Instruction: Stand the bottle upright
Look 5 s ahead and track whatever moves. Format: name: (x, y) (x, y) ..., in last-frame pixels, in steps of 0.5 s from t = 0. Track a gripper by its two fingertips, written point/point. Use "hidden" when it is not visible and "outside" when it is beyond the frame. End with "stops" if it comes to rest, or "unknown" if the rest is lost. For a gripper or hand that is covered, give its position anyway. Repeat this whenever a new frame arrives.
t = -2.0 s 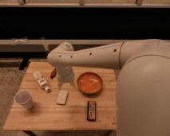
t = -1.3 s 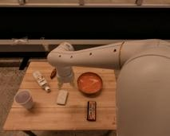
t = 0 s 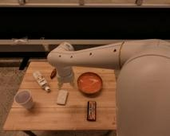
small white bottle: (41, 81) (41, 81) (41, 81) (41, 81) (41, 81) (41, 81) (41, 81) (42, 81) (43, 82) (47, 84) (54, 87)
robot's right gripper: (60, 89)/(77, 88) (60, 89)/(77, 88) (55, 88)/(70, 85) (46, 87)/(60, 83) (41, 93)/(55, 87) (40, 93)/(53, 88) (41, 92)/(54, 87) (43, 90)/(49, 88) (46, 90)/(47, 89) (52, 92)/(53, 92) (61, 95)/(62, 94)

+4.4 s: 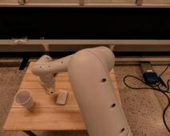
small white bottle: (46, 84) (53, 86) (60, 88) (64, 90) (66, 93) (60, 92) (54, 91) (47, 92) (44, 88) stops
white rectangular sponge: (62, 97) (62, 98) (62, 98) (61, 98) (60, 98) stops
robot's right gripper: (50, 92)/(51, 91) (59, 95)/(60, 94) (65, 97)/(66, 96) (70, 98)/(71, 97) (66, 101)/(67, 101) (55, 101)/(66, 101) (44, 97)/(62, 97) (41, 96)/(60, 96) (43, 94)/(61, 90) (47, 93)/(61, 84) (44, 92)/(56, 81)

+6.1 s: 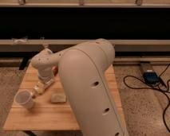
robot's right gripper: (41, 93)/(52, 80) (42, 92)/(51, 79) (42, 89)/(49, 76) (39, 88)/(44, 74) (38, 89)/(40, 75) (36, 90)/(38, 77) (37, 92)/(38, 79) (37, 94)/(38, 81) (37, 97)/(39, 84) (40, 95)/(41, 88) (45, 92)/(45, 91)

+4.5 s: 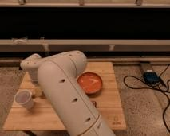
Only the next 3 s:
small white bottle: (44, 88) (46, 90) (48, 90) (51, 91) (57, 91) (63, 92) (66, 93)
robot's right gripper: (40, 95)/(41, 88) (45, 92)/(45, 91) (46, 92)/(47, 91) (48, 92)/(49, 91) (49, 92)/(50, 91) (59, 92)/(60, 91) (61, 92)/(64, 89)

